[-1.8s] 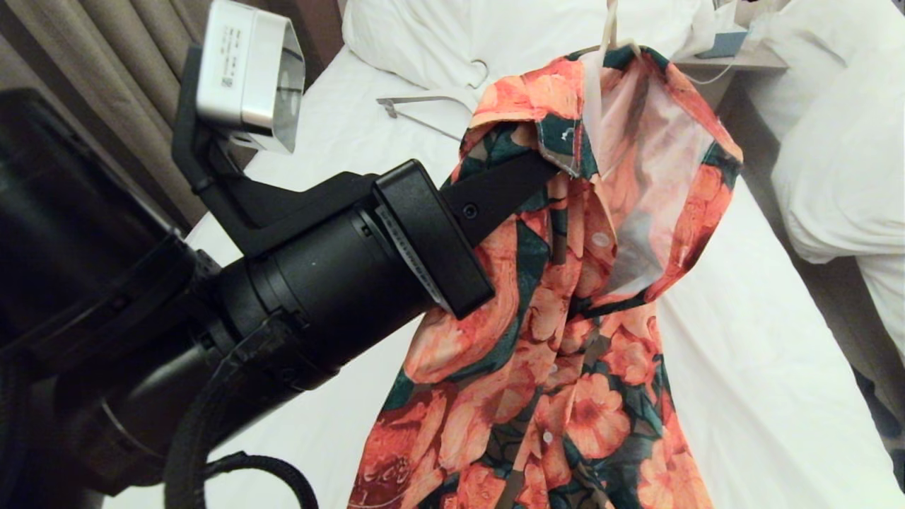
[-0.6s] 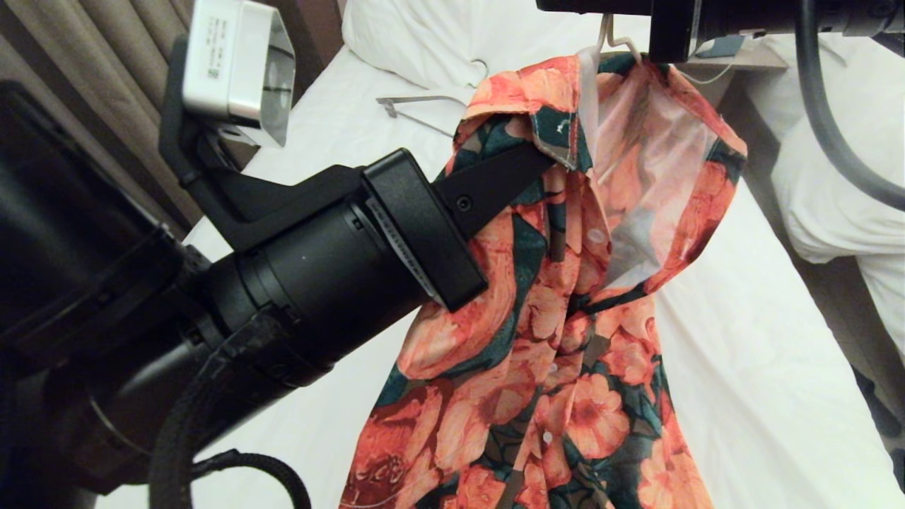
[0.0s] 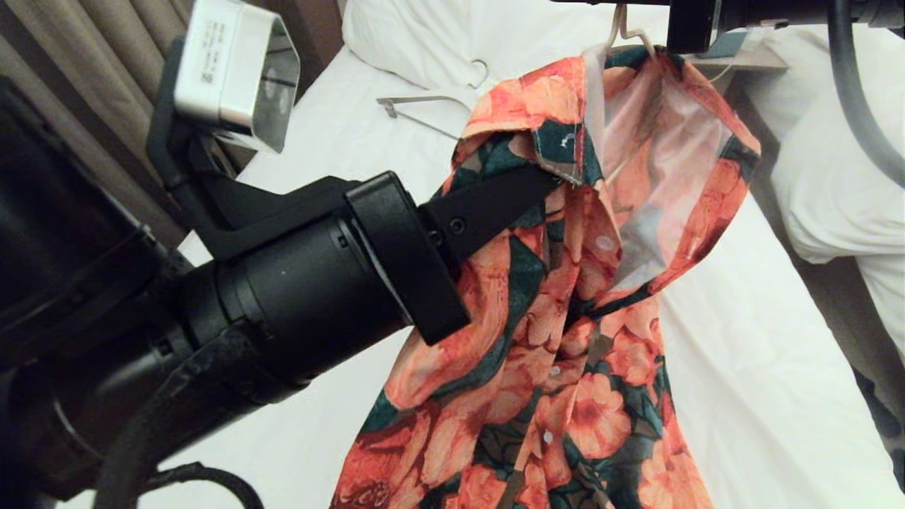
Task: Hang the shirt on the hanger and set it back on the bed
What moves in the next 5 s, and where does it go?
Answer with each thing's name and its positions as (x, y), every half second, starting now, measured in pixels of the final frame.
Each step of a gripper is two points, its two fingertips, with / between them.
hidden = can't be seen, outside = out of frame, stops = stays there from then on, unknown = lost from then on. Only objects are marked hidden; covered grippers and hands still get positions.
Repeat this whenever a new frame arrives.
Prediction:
orange floral shirt: (563, 312) (557, 311) (552, 308) (573, 305) (594, 301) (605, 284) (607, 265) (602, 246) (606, 220) (616, 191) (617, 181)
thin cream hanger: (611, 107) (620, 100) (624, 98) (648, 89) (673, 81) (696, 64) (709, 49) (709, 37) (715, 22) (724, 12) (722, 16)
robot's left gripper: (561, 185)/(567, 184) (541, 190)/(547, 188) (505, 187)/(553, 175) (442, 134)/(506, 75) (390, 75)/(410, 25) (338, 1)/outside outside outside outside outside (351, 16)/(352, 14)

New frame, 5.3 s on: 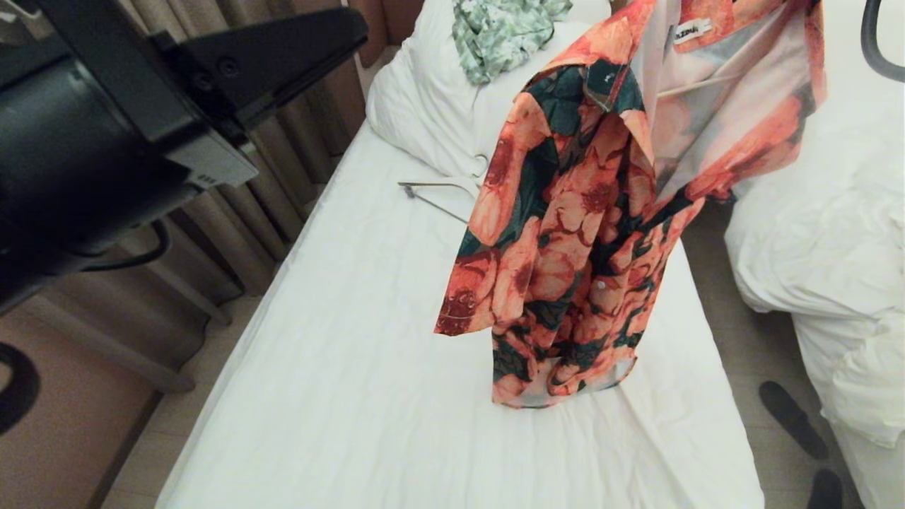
orange floral shirt: (615, 181) (640, 193) (635, 187) (630, 189) (622, 194) (609, 198) (601, 201) (586, 209) (569, 206) (536, 206) (515, 211)
thin cream hanger: (718, 21) (742, 57) (737, 51) (720, 53) (705, 61) (693, 71) (685, 77) (667, 86) (654, 83) (631, 82) (617, 85)
robot's left gripper: (371, 45)/(372, 43) (438, 170)/(440, 170) (455, 158)/(457, 158) (498, 181)/(500, 181) (595, 235)/(597, 236) (645, 229)/(648, 229) (614, 153)/(678, 178) (666, 174)/(764, 219) (677, 205)/(782, 261) (632, 236)/(715, 292) (589, 202)/(669, 250)

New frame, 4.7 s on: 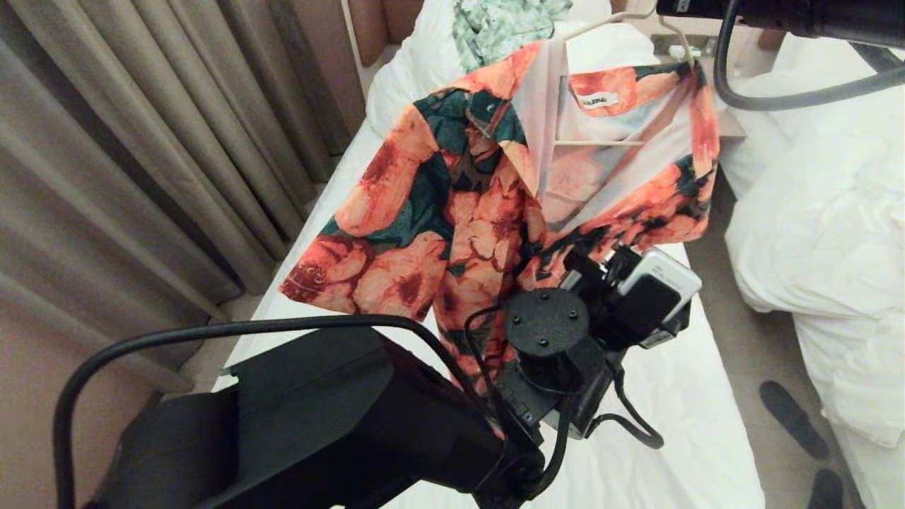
thin cream hanger: (617, 85) (617, 85) (617, 86) (618, 86) (621, 84) (624, 82) (627, 81) (631, 79) (636, 82) (638, 87) (643, 87)
robot's left gripper: (610, 226)/(688, 278) (589, 206)/(673, 256) (596, 202)/(686, 255) (591, 202)/(676, 251) (588, 190)/(673, 236) (601, 198)/(688, 246) (606, 195)/(674, 231) (634, 206)/(635, 207) (636, 213)/(637, 214) (660, 209)/(661, 209) (651, 198)/(652, 199)

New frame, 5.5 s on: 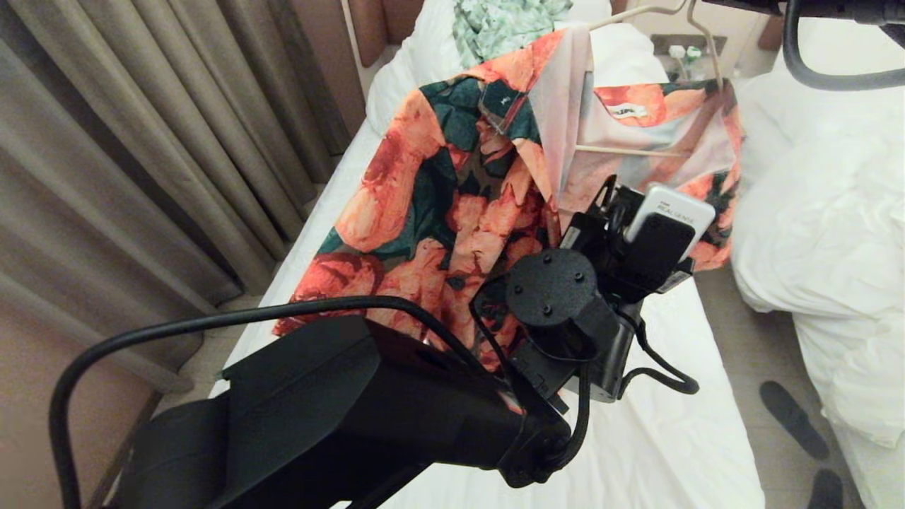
orange floral shirt: (516, 213) (546, 209) (575, 204) (619, 194) (638, 185) (647, 155) (644, 153) (644, 153) (638, 157) (622, 168) (612, 174)
thin cream hanger: (646, 86) (659, 84) (671, 83) (694, 69) (706, 61) (711, 28) (707, 28) (705, 29) (699, 34) (680, 46) (663, 57)
robot's left gripper: (621, 181)/(672, 203) (611, 186)/(689, 221) (574, 184)/(659, 216) (551, 186)/(561, 189) (422, 90)/(424, 90) (283, 70)/(284, 70) (215, 51)/(217, 52) (213, 45)/(215, 46) (236, 43)/(237, 43) (355, 79)/(356, 79) (510, 181)/(512, 181)

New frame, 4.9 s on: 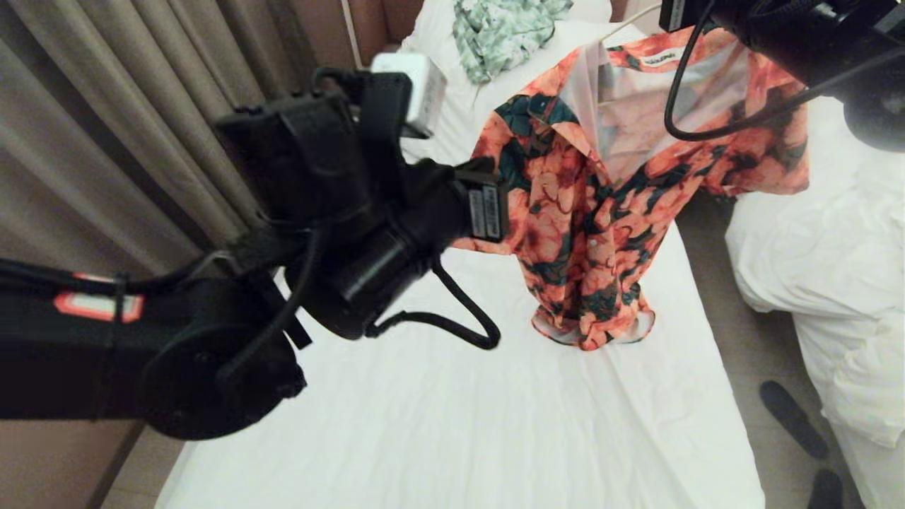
orange floral shirt: (615, 173) (591, 183) (564, 197) (553, 197) (543, 200) (547, 203) (566, 198) (555, 186) (506, 204) (505, 226) (499, 241)
thin cream hanger: (666, 55) (645, 66) (608, 86) (592, 88) (579, 91) (585, 96) (602, 90) (603, 101) (603, 130) (587, 154) (570, 178)
robot's left gripper: (490, 164)/(491, 164) (573, 227)/(574, 228) (516, 198)/(568, 206) (462, 168)/(532, 177) (458, 159)/(528, 168) (491, 165)/(495, 165) (476, 145)/(477, 145) (407, 111)/(409, 111) (391, 123)/(398, 124) (364, 120)/(412, 125) (368, 154)/(401, 166)
robot's right gripper: outside outside outside outside outside (581, 5)/(587, 3) (616, 1)/(622, 0) (632, 18)/(638, 17) (612, 61)/(617, 59) (594, 88)/(599, 87) (579, 115)/(583, 114)

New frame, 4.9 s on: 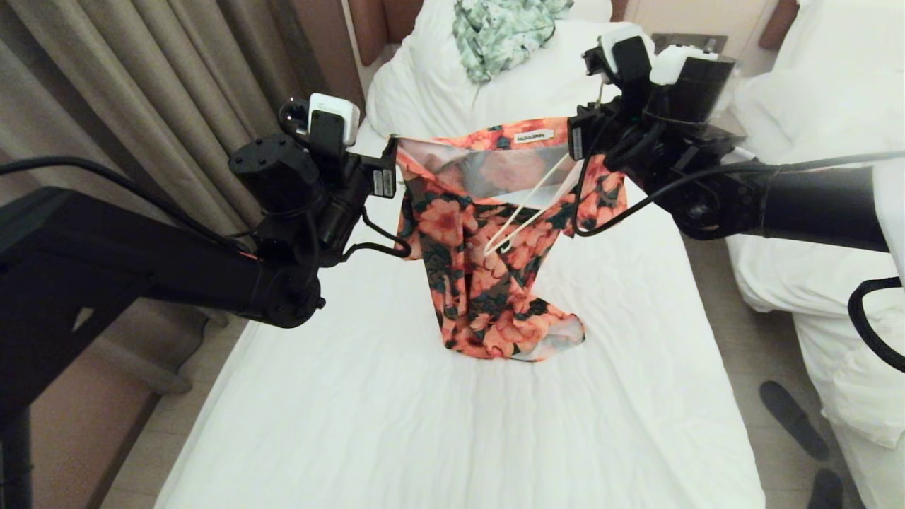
orange floral shirt: (499, 235) (499, 257) (508, 273) (521, 292) (519, 299) (517, 306) (518, 308) (522, 304) stops
thin cream hanger: (573, 173) (563, 192) (555, 203) (547, 223) (543, 256) (539, 289) (536, 307) (534, 313) stops
robot's left gripper: (354, 132)/(399, 142) (408, 209)/(409, 209) (408, 213)/(412, 213) (380, 199)/(406, 190) (360, 179)/(361, 179) (353, 175)/(354, 175) (352, 172)/(353, 172) (338, 147)/(339, 147) (280, 205)/(282, 205) (53, 208)/(54, 208) outside
robot's right gripper: (583, 107)/(587, 105) (573, 128)/(577, 127) (567, 138)/(571, 137) (555, 153)/(558, 152) (542, 192)/(545, 192) (554, 236)/(557, 235) (548, 259)/(557, 254) (547, 257)/(580, 240) (631, 274)/(633, 273) (797, 230)/(798, 230) outside

